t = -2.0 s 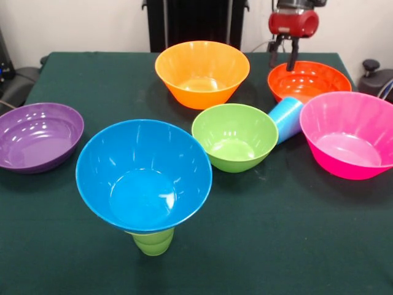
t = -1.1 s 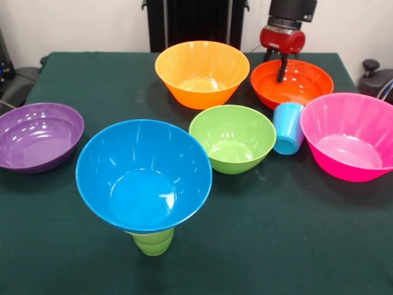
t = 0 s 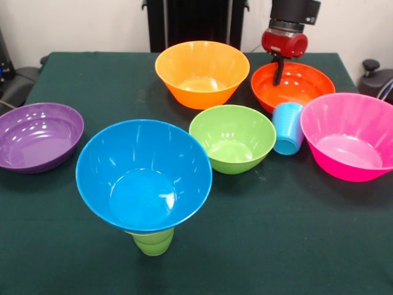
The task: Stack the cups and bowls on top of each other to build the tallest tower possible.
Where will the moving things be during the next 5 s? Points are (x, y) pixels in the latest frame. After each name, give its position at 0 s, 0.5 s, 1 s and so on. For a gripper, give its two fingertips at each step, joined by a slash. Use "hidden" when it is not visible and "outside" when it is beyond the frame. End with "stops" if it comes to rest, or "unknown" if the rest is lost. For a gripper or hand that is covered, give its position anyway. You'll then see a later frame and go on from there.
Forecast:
red-orange shallow bowl: (293, 88) (297, 88) (325, 60) (341, 25) (345, 3) (228, 3) (104, 10) (29, 25) (18, 55) (11, 95) (7, 125)
pink bowl: (352, 136) (354, 138) (355, 141) stops
gripper: (274, 83)/(273, 83) (281, 77)/(281, 77) (299, 41)/(299, 41) (325, 1)/(325, 1) outside outside outside outside (5, 25)/(5, 25) outside outside

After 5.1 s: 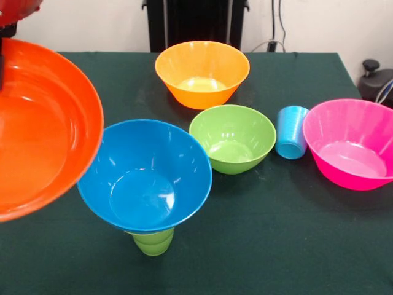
red-orange shallow bowl: (6, 131) (56, 155) (103, 171) (140, 145) (154, 115) (170, 112) (189, 119) (172, 115) (146, 108) (139, 106) (138, 108)
gripper: outside (33, 114)/(33, 114) (82, 122)/(82, 122) (114, 101)/(114, 101) (127, 73)/(127, 73) (136, 79)/(136, 79) (155, 89)/(155, 89) (154, 90)/(154, 90) (125, 83)/(125, 83) (119, 81)/(119, 81) (119, 82)/(119, 82)

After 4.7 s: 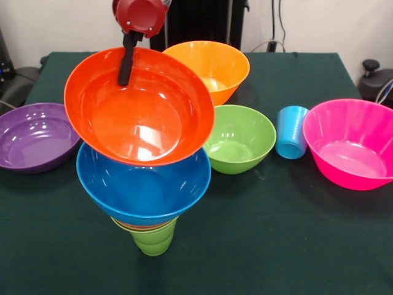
red-orange shallow bowl: (139, 106) (136, 109) (112, 111) (80, 118) (75, 143) (98, 177) (124, 183) (139, 164) (149, 143) (148, 143) (136, 145)
gripper: (120, 81)/(120, 81) (116, 83)/(116, 83) (95, 84)/(95, 84) (66, 88)/(66, 88) (58, 110)/(58, 110) (78, 137)/(78, 137) (102, 144)/(102, 144) (113, 128)/(113, 128) (121, 110)/(121, 110) (121, 110)/(121, 110) (111, 113)/(111, 113)

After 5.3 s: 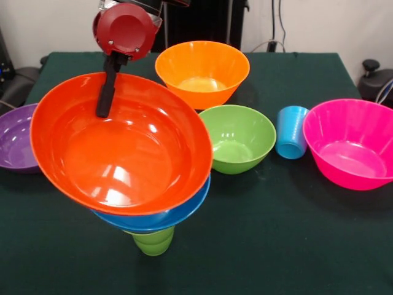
red-orange shallow bowl: (122, 144) (106, 143) (123, 145) (151, 147) (161, 155) (141, 149) (139, 150) (138, 151) (138, 151) (137, 151) (135, 155)
gripper: (99, 112)/(99, 112) (83, 110)/(83, 110) (95, 112)/(95, 112) (124, 115)/(124, 115) (131, 124)/(131, 124) (116, 120)/(116, 120) (113, 120)/(113, 120) (114, 122)/(114, 122) (114, 122)/(114, 122) (114, 122)/(114, 122) (113, 124)/(111, 120)

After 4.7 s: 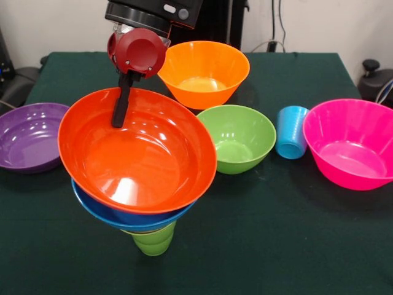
red-orange shallow bowl: (137, 151) (134, 158) stops
gripper: (114, 122)/(114, 122) (112, 126)/(108, 118) (103, 126)/(100, 118) (88, 122)/(87, 116) (70, 113)/(71, 107) (48, 88)/(54, 81) (61, 66)/(65, 59) (132, 59)/(126, 53) (185, 52)/(172, 47) (173, 37)/(164, 32) (185, 38)/(176, 33)

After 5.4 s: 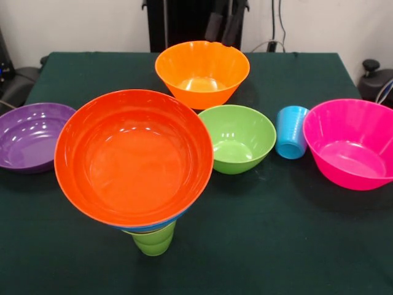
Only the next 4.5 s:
gripper: (227, 41)/(214, 38) (243, 35)/(231, 32) (229, 14)/(221, 13) (204, 11)/(198, 11) (202, 11)/(196, 12) (195, 9)/(189, 9) (185, 12)/(180, 13) (181, 20)/(175, 20) (183, 31)/(177, 30) (186, 37)/(180, 35)

